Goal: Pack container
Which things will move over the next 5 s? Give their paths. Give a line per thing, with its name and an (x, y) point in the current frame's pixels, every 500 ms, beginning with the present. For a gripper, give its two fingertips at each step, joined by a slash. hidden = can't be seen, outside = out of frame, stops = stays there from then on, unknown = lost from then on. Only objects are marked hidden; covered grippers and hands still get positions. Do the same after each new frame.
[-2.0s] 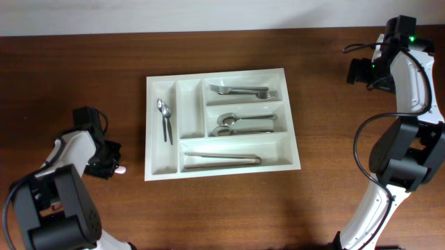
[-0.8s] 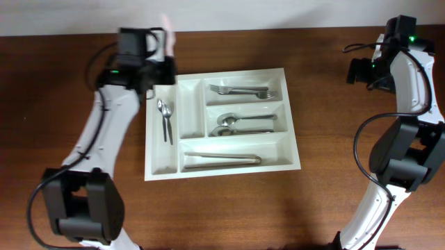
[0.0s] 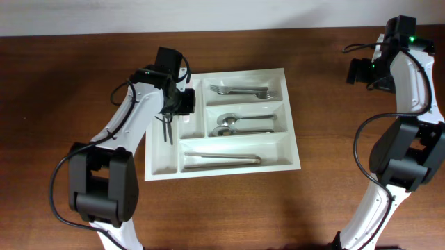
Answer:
pale pink plastic knife: (186, 96) (197, 105) (197, 111) stops
robot's left gripper: (185, 109)/(189, 109) (197, 116)/(201, 116) (194, 123)/(199, 123) (187, 124)/(205, 122) (156, 100)/(185, 93) (89, 91)/(118, 74) (78, 96)/(106, 78) (78, 96)/(106, 78) (77, 82)/(108, 64) (58, 58)/(105, 48) (88, 135)/(131, 129)

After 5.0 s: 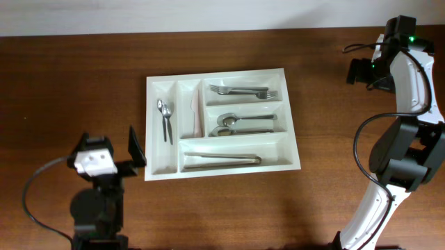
robot's left gripper: (88, 135)/(131, 129) (104, 156)/(143, 152) (104, 161)/(143, 157) stops
robot's right gripper: (351, 81)/(383, 88) (351, 81)/(383, 88) (351, 81)/(383, 88) (351, 81)/(383, 88) (350, 81)/(383, 89) (335, 53)/(373, 55) (316, 108)/(356, 100) (309, 148)/(348, 139) (304, 159)/(339, 151) (306, 157)/(342, 150) (308, 156)/(344, 151)

